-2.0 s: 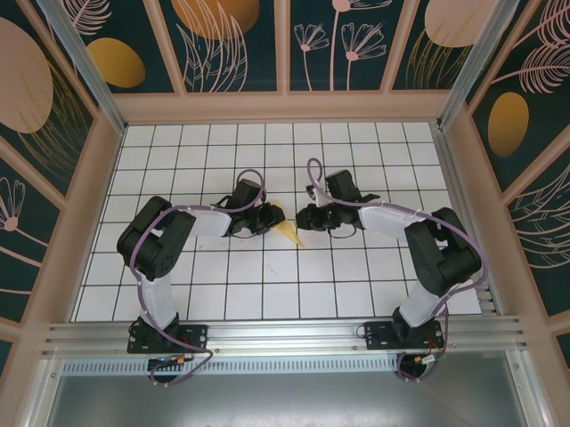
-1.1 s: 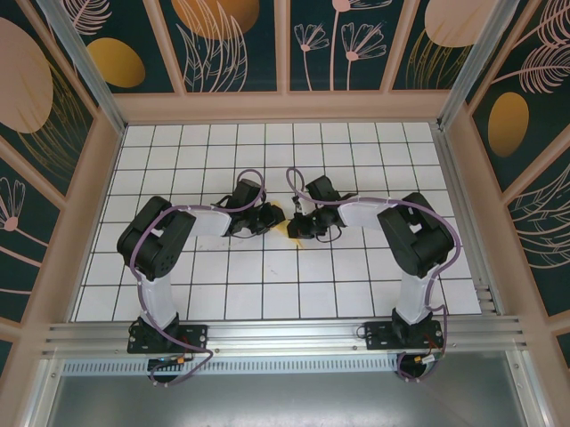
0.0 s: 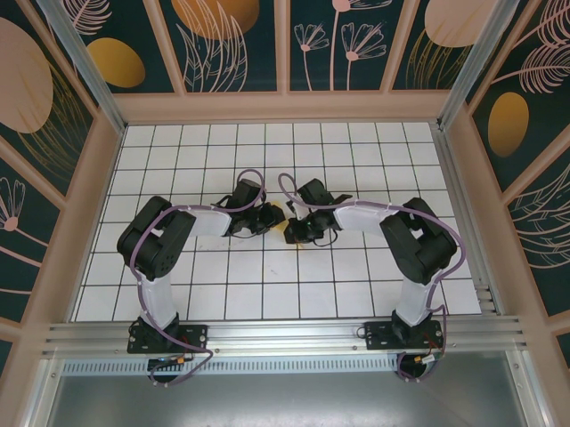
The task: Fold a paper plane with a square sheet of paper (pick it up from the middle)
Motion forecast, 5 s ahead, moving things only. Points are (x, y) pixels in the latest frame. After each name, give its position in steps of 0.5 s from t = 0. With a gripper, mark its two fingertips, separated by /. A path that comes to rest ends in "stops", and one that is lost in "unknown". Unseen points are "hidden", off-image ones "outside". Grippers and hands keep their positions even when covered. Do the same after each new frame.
robot's right gripper: (287, 240)/(288, 240) (295, 240)/(295, 240) (296, 240)/(296, 240) (297, 243)/(298, 243) (300, 243)/(300, 243) (289, 235)/(290, 235) (292, 241)/(293, 241) (293, 243)/(294, 243) (297, 244)/(297, 244) (307, 251)/(308, 251) (295, 232)/(296, 232)

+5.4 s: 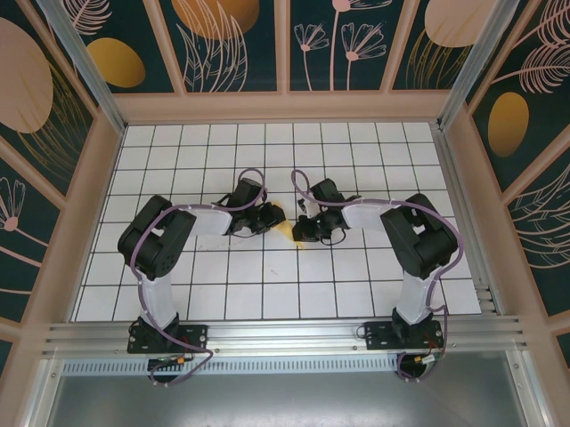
robot's left gripper: (278, 222)/(283, 219) (279, 217)/(285, 213) (288, 225)/(290, 224) (287, 230)/(289, 229) (286, 228)/(288, 227) (286, 228)/(288, 227) (286, 227)/(290, 226) (275, 212)/(280, 210) (271, 207)/(276, 205) (259, 200)/(264, 197) (238, 198)/(246, 194)

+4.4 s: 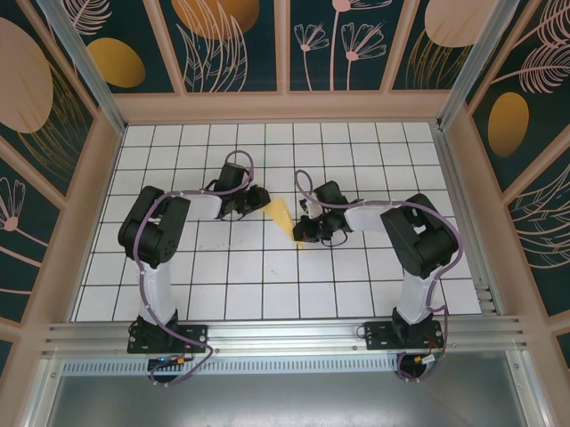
yellow paper plane: (282, 218) (282, 217) (283, 216) (284, 216) (284, 216) (284, 216) (287, 216) (299, 212) (306, 214) stops
robot's left gripper: (263, 202)/(267, 199) (241, 198)/(248, 195) (235, 200)/(246, 193) (255, 211)/(280, 203) (273, 210)/(299, 204) (270, 216)/(282, 213) (277, 215)/(278, 215) (292, 199)/(293, 199) (294, 210)/(295, 210) stops
robot's right gripper: (295, 239)/(295, 239) (295, 238)/(295, 238) (297, 204)/(310, 203) (327, 203)/(349, 206) (330, 199)/(355, 205) (331, 199)/(355, 205) (330, 200)/(354, 206) (334, 189)/(356, 196) (322, 207)/(337, 211) (307, 228)/(318, 230) (304, 229)/(313, 231)

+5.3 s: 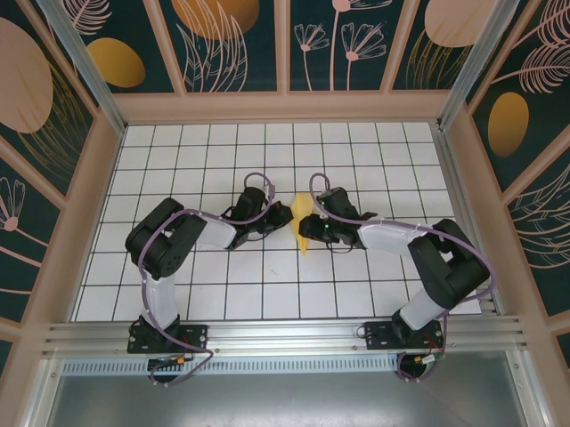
yellow paper plane: (303, 217) (303, 217) (303, 218) (302, 219) (301, 221) (300, 221) (301, 215) (297, 209) (295, 207) (294, 206) (289, 194)
robot's left gripper: (293, 214)/(293, 214) (293, 215)/(293, 215) (292, 216)/(292, 216) (291, 217)/(291, 217) (289, 219)/(290, 218) (289, 219)/(290, 218) (276, 215)/(283, 211) (237, 209)/(256, 199) (230, 214)/(251, 203) stops
robot's right gripper: (302, 229)/(311, 231) (294, 230)/(307, 232) (298, 229)/(306, 230) (301, 226)/(305, 226) (298, 231)/(305, 232) (300, 229)/(303, 230) (304, 224)/(304, 224) (298, 213)/(298, 213) (294, 214)/(298, 214) (296, 213)/(296, 213) (286, 191)/(286, 191)

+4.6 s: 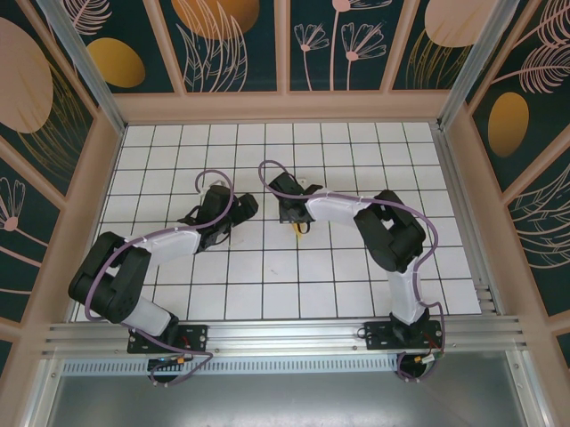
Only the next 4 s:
yellow paper plane: (294, 206) (288, 192) (283, 185) stops
robot's left gripper: (229, 215)/(251, 203) (227, 216)/(249, 203) (224, 218)/(248, 205) (198, 194)/(224, 179) (148, 200)/(177, 183) (137, 215)/(167, 201) (150, 197)/(182, 191) stops
robot's right gripper: (295, 212)/(295, 212) (287, 191)/(287, 191) (283, 189)/(289, 189) (305, 141)/(329, 145) (395, 158)/(425, 173) (406, 189)/(435, 203) (391, 190)/(421, 197) (387, 191)/(416, 196) (386, 190)/(416, 195)

